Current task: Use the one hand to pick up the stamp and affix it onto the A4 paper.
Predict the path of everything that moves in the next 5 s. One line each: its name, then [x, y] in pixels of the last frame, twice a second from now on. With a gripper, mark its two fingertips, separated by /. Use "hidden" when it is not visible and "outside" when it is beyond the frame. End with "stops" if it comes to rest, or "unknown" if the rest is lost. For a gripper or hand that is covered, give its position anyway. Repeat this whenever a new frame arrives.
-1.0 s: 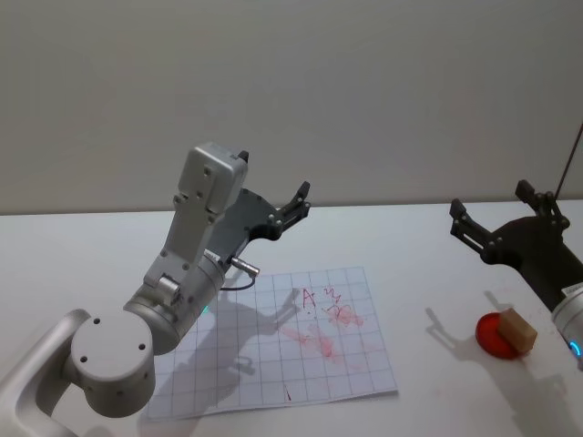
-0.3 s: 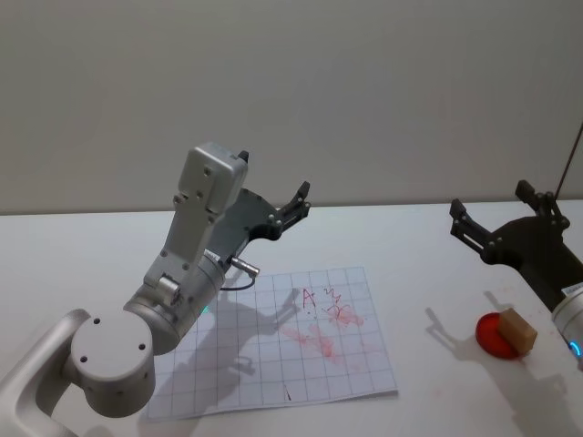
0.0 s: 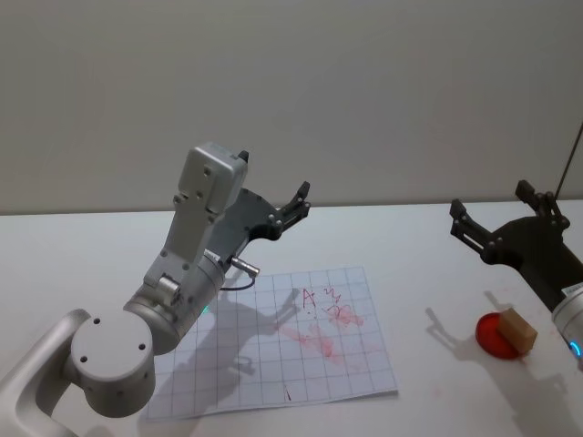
wooden block stamp: [516, 331] [516, 331] [516, 331] [516, 331] [516, 331] [516, 331] [512, 327] [492, 314] [437, 290] [375, 300] [337, 340]
robot's right gripper: [455, 209]/[516, 190] [473, 240]/[534, 222] [510, 295]/[572, 280] [512, 332]/[572, 317] [495, 341]/[551, 323] [495, 338]/[531, 325] [505, 335]/[518, 330] [485, 316]/[497, 311] [427, 291]/[438, 285] [360, 303]/[369, 295] [323, 348]/[331, 338]

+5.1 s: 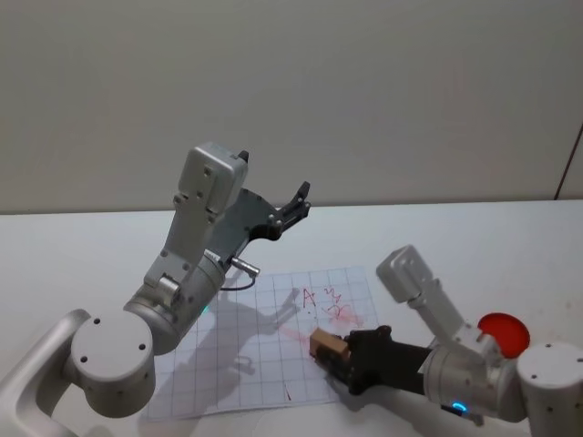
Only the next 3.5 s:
wooden block stamp: [329, 349] [327, 331] [334, 306] [381, 257] [458, 247] [514, 273] [515, 306] [514, 323]
grid paper with red marks: [266, 340] [263, 333] stops
robot's right gripper: [321, 355]/[329, 345] [318, 360]/[325, 350] [322, 311]/[330, 302] [372, 258]/[382, 251] [454, 247]/[466, 242] [507, 277]/[520, 272] [505, 314]/[517, 309] [505, 325]/[520, 318]

